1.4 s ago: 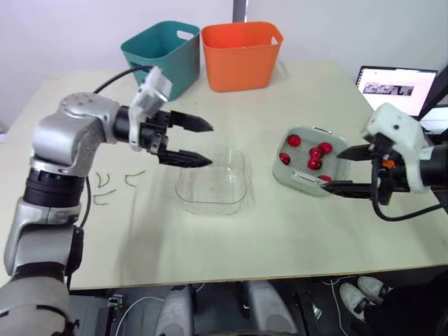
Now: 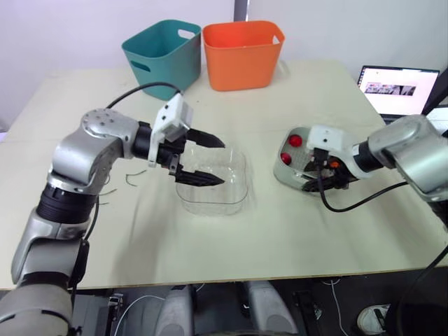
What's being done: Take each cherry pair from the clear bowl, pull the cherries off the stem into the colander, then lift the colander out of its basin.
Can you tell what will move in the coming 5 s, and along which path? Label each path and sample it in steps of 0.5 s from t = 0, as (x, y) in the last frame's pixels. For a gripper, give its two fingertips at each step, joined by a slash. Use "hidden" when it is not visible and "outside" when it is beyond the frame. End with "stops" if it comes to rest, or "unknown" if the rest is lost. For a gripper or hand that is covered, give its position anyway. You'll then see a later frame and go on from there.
pale green colander with cherries: (311, 160) (311, 160) (311, 160) (313, 153) (316, 144) (322, 118) (319, 114) (297, 101) (245, 107) (244, 120) (245, 124)
left gripper: (225, 146)/(225, 181) (223, 143)/(224, 178) (221, 140)/(223, 174) (218, 136)/(221, 170) (216, 134)/(218, 166) (213, 132)/(216, 164) (206, 127)/(211, 158) (192, 114)/(199, 143) (173, 111)/(182, 138) (162, 129)/(171, 155) (141, 138)/(153, 161)
right gripper: (304, 169)/(301, 188) (303, 174)/(301, 185) (302, 178)/(301, 182) (306, 173)/(305, 177) (311, 166)/(309, 169) (319, 145)/(317, 149) (318, 140)/(316, 143) (296, 126)/(295, 129) (247, 132)/(247, 135) (252, 141)/(251, 146) (290, 141)/(286, 149)

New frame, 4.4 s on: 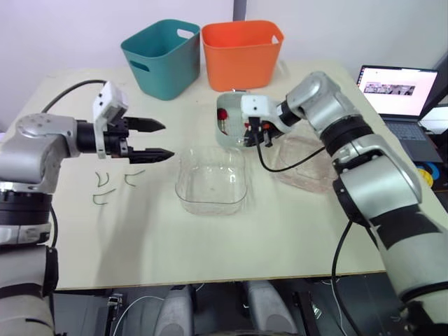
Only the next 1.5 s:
pale green colander with cherries: (244, 120) (245, 123) (246, 127) (246, 130)
left gripper: (166, 127)/(175, 154) (145, 136)/(157, 160) (124, 145)/(139, 166) (108, 152)/(124, 171)
right gripper: (245, 141)/(244, 145) (282, 141)/(279, 149) (320, 141)/(314, 152) (349, 141)/(342, 155)

